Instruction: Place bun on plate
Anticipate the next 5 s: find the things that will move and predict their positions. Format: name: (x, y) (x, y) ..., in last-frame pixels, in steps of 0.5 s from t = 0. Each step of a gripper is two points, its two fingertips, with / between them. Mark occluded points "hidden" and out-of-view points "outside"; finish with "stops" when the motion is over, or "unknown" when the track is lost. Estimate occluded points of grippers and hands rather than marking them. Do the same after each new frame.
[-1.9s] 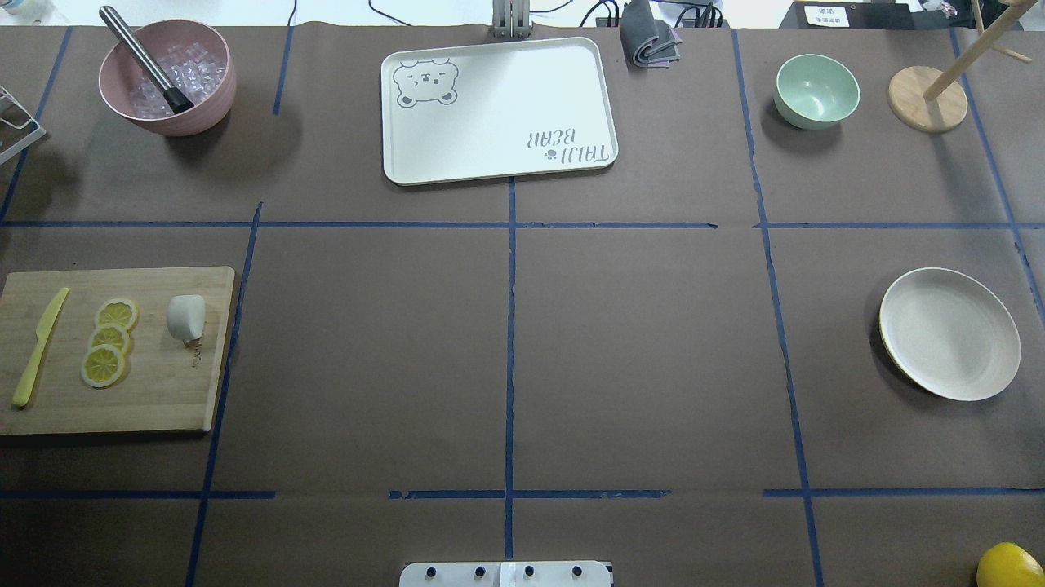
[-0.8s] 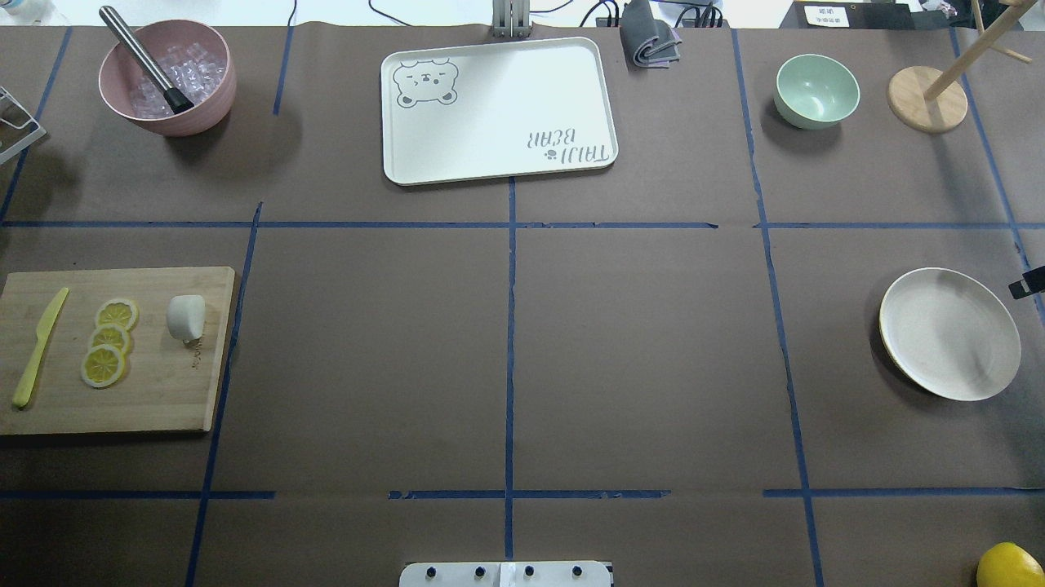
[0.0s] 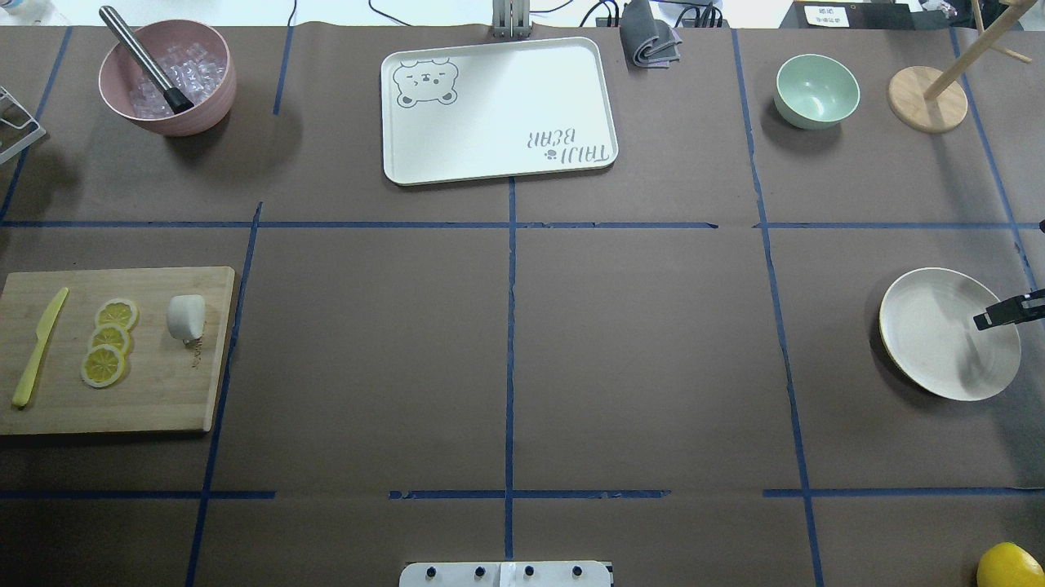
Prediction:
round white plate: (950, 334) (911, 312) (872, 290) (758, 257) (591, 276) (480, 307) stops
robot's right gripper: (975, 323)/(1013, 316) (981, 324)/(985, 324) (951, 303)/(953, 303) (825, 243)/(827, 243) (640, 273)/(642, 273) (545, 308)/(547, 308) (535, 312)/(554, 314) (600, 255)/(658, 259) (785, 205)/(841, 195) (1005, 210)/outside outside

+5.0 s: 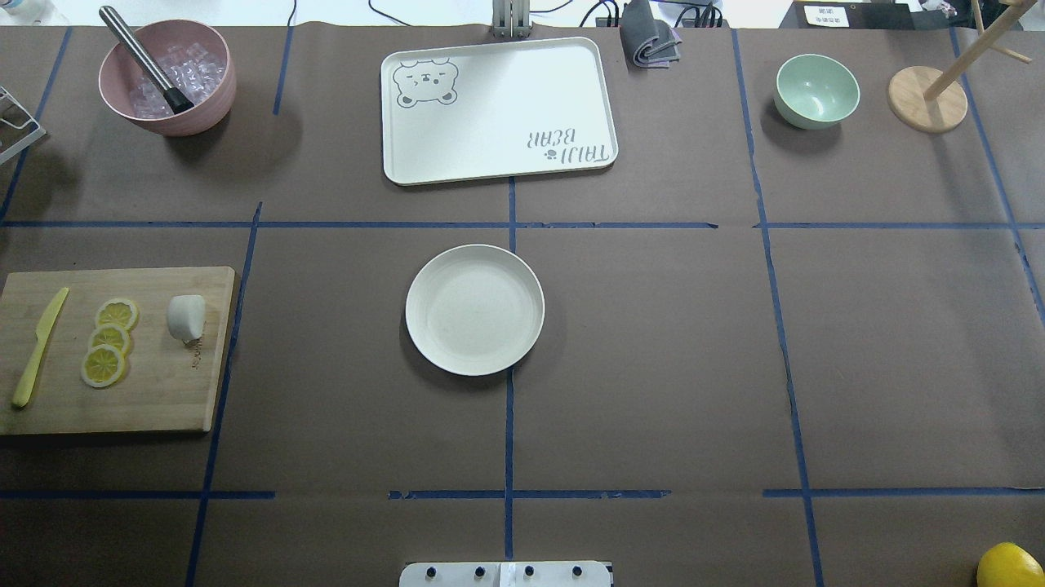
small white bun: (186, 318) (186, 318) (186, 318) (186, 318) (198, 312) (210, 307) (217, 303) hidden hidden (498, 323) (498, 323)
robot's left gripper: outside outside (43, 259)/(106, 265) (133, 307)/(194, 311) (152, 321)/(210, 325) (188, 319)/(206, 320) (260, 291)/(267, 291) (428, 311)/(435, 310) (496, 329)/(507, 326) (477, 324)/(533, 312) (393, 293)/(458, 288)

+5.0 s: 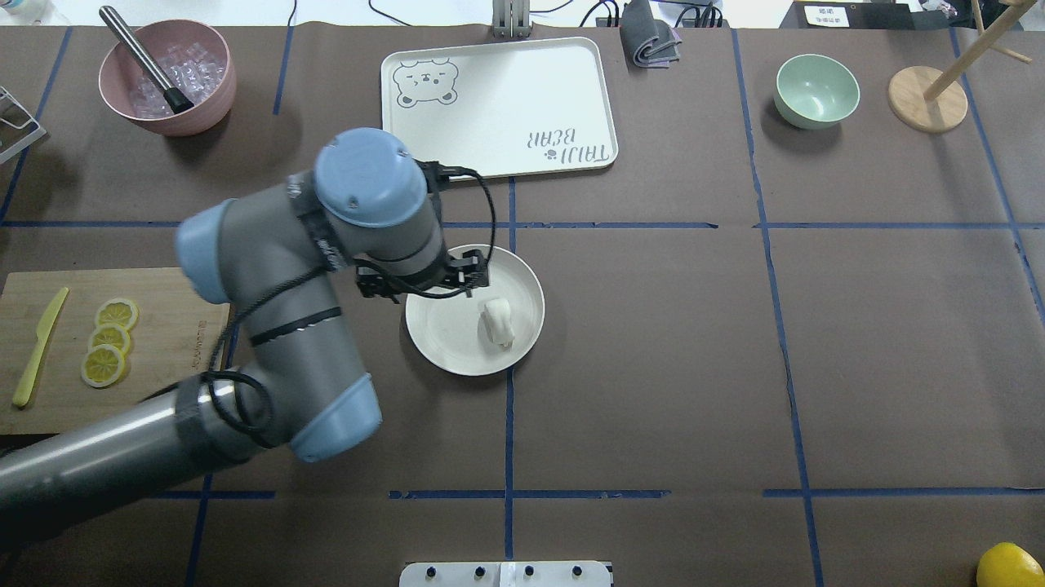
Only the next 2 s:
robot's left gripper: (397, 293)/(462, 289) (175, 240)/(241, 261) outside outside outside

